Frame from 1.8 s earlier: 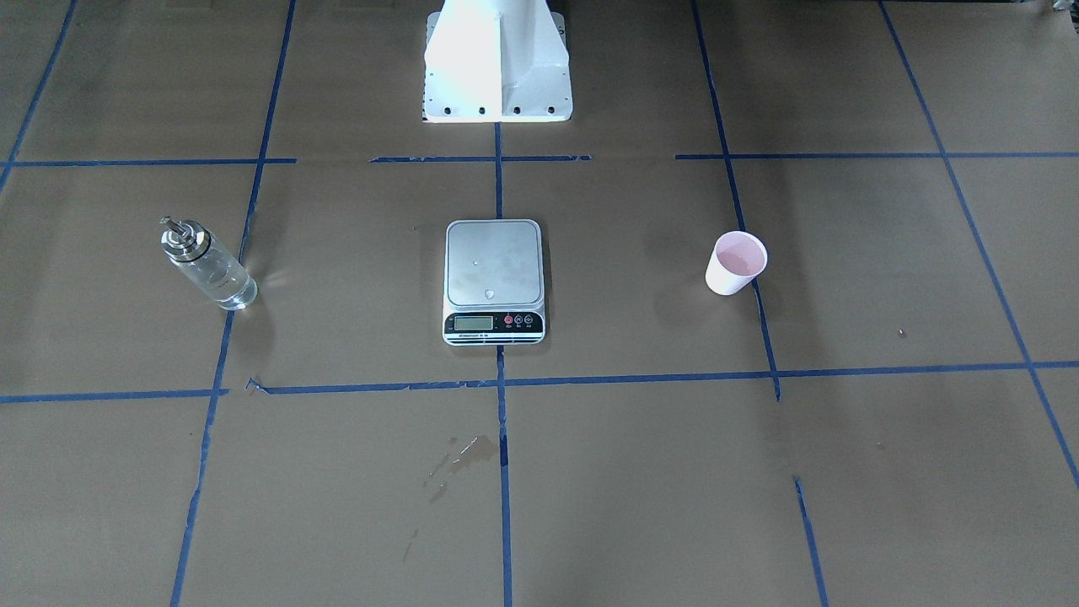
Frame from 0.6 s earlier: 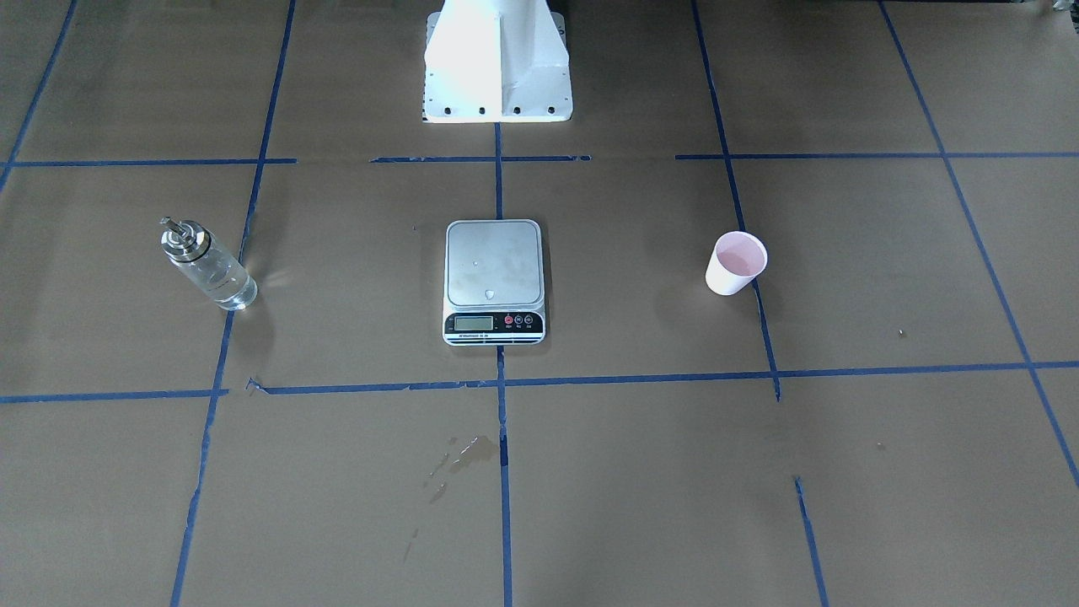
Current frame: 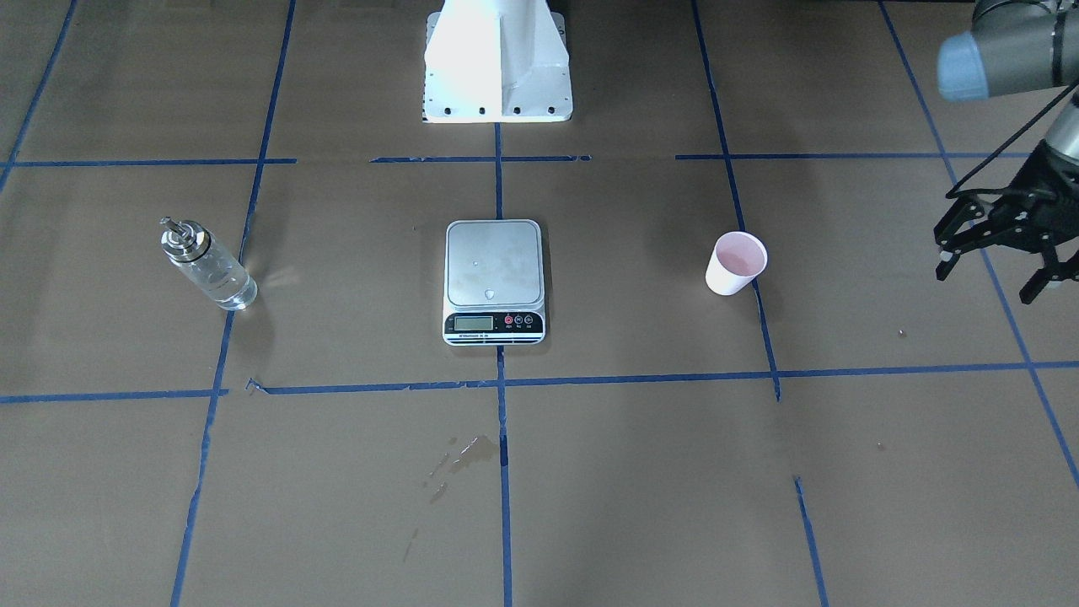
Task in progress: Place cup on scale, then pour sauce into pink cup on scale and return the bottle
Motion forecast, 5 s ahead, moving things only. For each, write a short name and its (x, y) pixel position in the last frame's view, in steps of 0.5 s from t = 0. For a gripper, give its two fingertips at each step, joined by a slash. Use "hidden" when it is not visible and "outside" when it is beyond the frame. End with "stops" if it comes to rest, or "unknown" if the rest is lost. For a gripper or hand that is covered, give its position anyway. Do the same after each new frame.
pink cup: (735, 263) (735, 263) (735, 263) (735, 263) (735, 263) (735, 263) (735, 263) (719, 254) (693, 243) (597, 242) (508, 241)
robot's left gripper: (1021, 299)/(943, 277) (868, 296)/(807, 291) (800, 285)/(746, 285) (800, 274)/(745, 277) (795, 264)/(741, 268) (786, 258)/(734, 260) (767, 260)/(741, 262) (750, 257)/(748, 257) (716, 239)/(714, 239) (621, 233)/(619, 234) (530, 231)/(528, 232)

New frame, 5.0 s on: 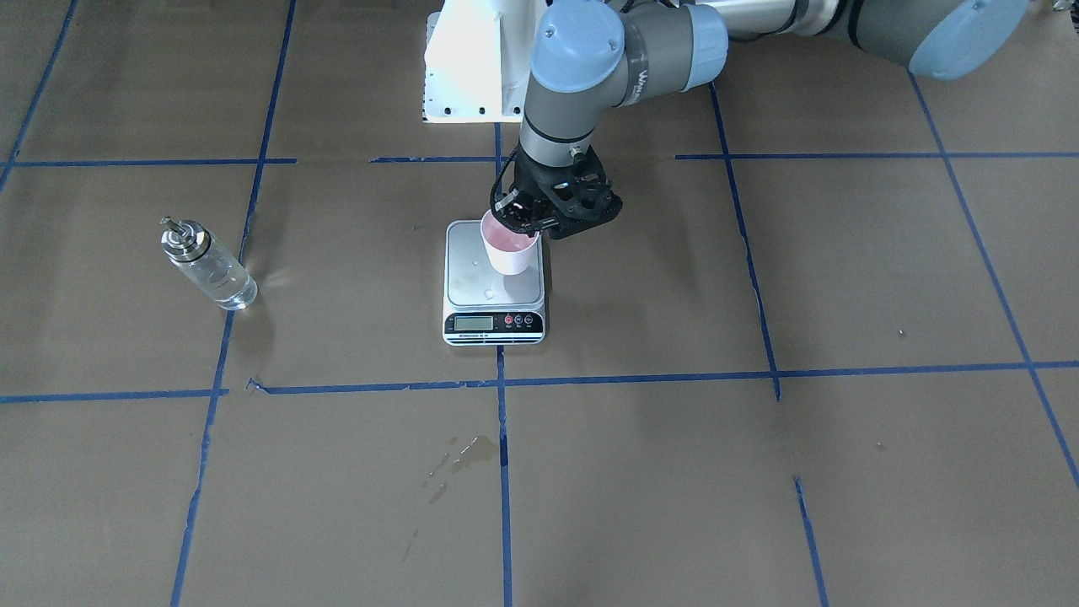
robot's left gripper: (534, 231)/(532, 232) (517, 234)/(515, 235) (525, 233)/(515, 236) (559, 201)/(506, 211) (665, 204)/(596, 216) (818, 235)/(741, 243) (862, 238)/(783, 246) (890, 234)/(810, 242) (1035, 240)/(943, 239) outside/(1024, 252) outside/(1030, 257)
robot's right gripper: outside outside outside outside outside (35, 184)/outside (143, 140)/(76, 146) (222, 173)/(158, 174) (237, 220)/(175, 219) (239, 246)/(177, 245) (265, 256)/(203, 257)

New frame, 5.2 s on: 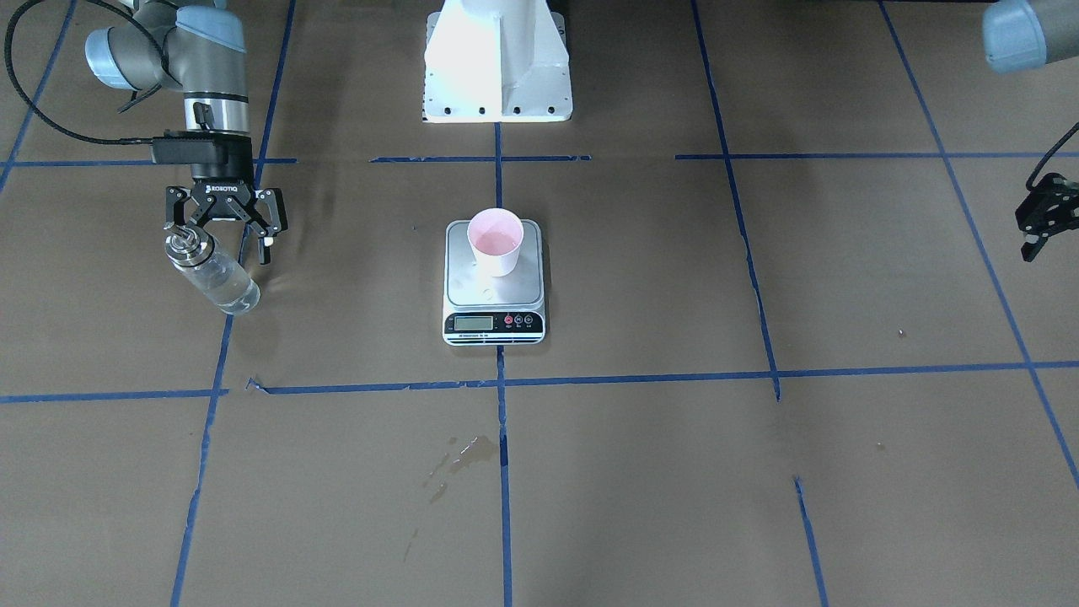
clear glass bottle with metal spout: (212, 270) (212, 270) (212, 270) (211, 270) (216, 270) (236, 264) (257, 258) (297, 252) (337, 247) (360, 245) (366, 246)
robot's left gripper: outside/(1030, 257) outside/(1031, 257) outside/(1031, 256) outside/(1032, 257) outside/(1030, 257) outside/(1031, 252) outside/(1066, 241) outside outside outside outside
robot's right gripper: (265, 263)/(202, 262) (259, 266)/(196, 266) (250, 273)/(185, 271) (244, 279)/(180, 277) (229, 288)/(180, 286) (230, 281)/(175, 283) (295, 273)/(240, 282) (352, 276)/(309, 285) (374, 261)/(351, 257) (371, 261)/(364, 251) (376, 265)/(383, 252)

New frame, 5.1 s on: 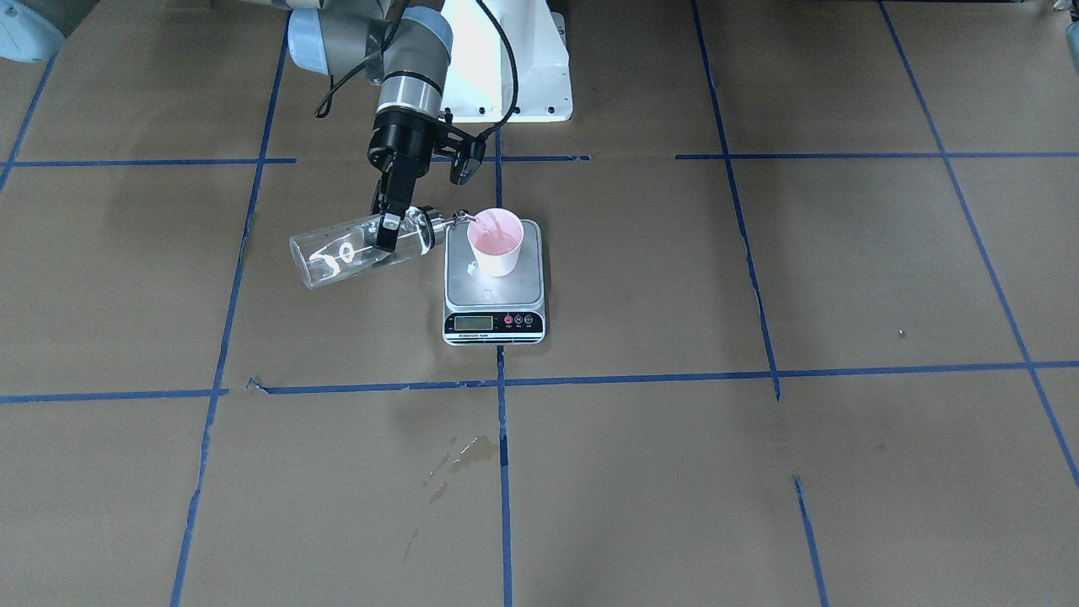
clear glass bottle with metal spout: (368, 246) (367, 247) (366, 248) (366, 241) (367, 232) (367, 223) (326, 232) (259, 252) (217, 262) (209, 269) (202, 275)
robot's right gripper: (375, 264)/(385, 251) (375, 255)/(397, 240) (377, 262)/(385, 247) (388, 268)/(375, 259) (413, 248)/(378, 246) (413, 231)/(365, 235) (347, 241)/(295, 248) (285, 269)/(237, 272) (228, 278)/(180, 277) (229, 283)/(181, 283) (227, 290)/(180, 288)

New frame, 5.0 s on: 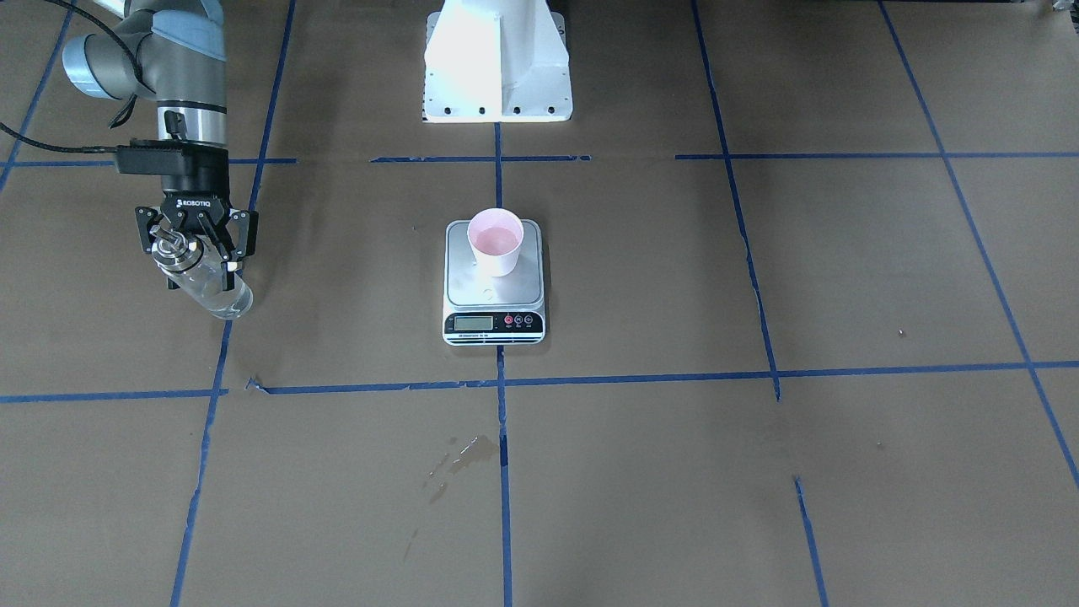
robot's right gripper: (228, 289)/(180, 288) (222, 291)/(175, 289) (224, 291)/(177, 289) (228, 291)/(181, 289) (239, 285)/(177, 283) (249, 276)/(185, 276) (256, 233)/(193, 235) (243, 164)/(178, 160) (186, 144)/(112, 138) (57, 171)/outside outside

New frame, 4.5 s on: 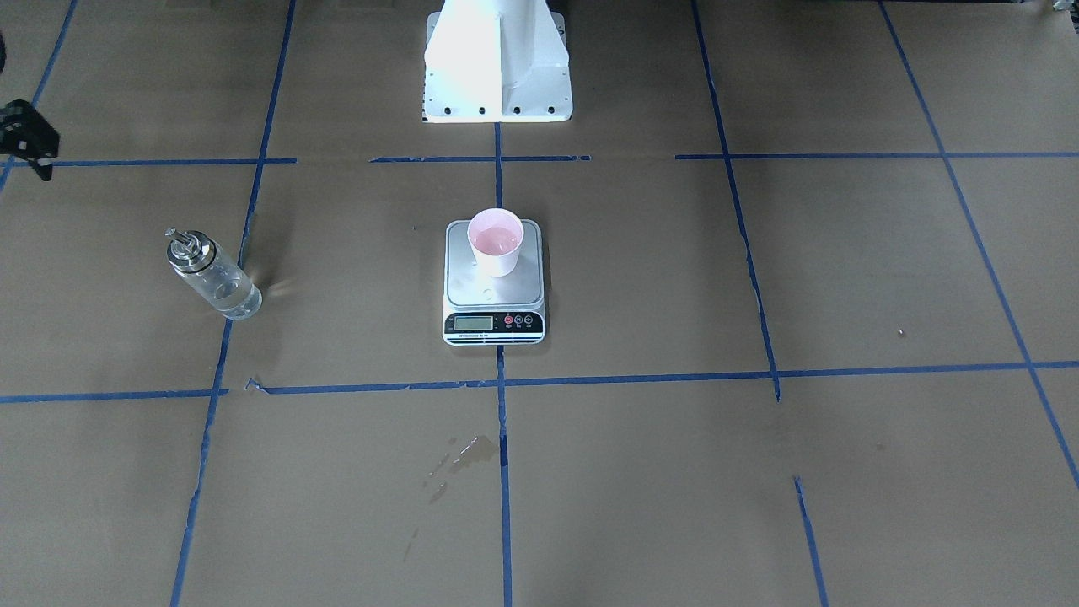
robot's right gripper: (47, 174)/outside outside outside outside outside outside outside stops

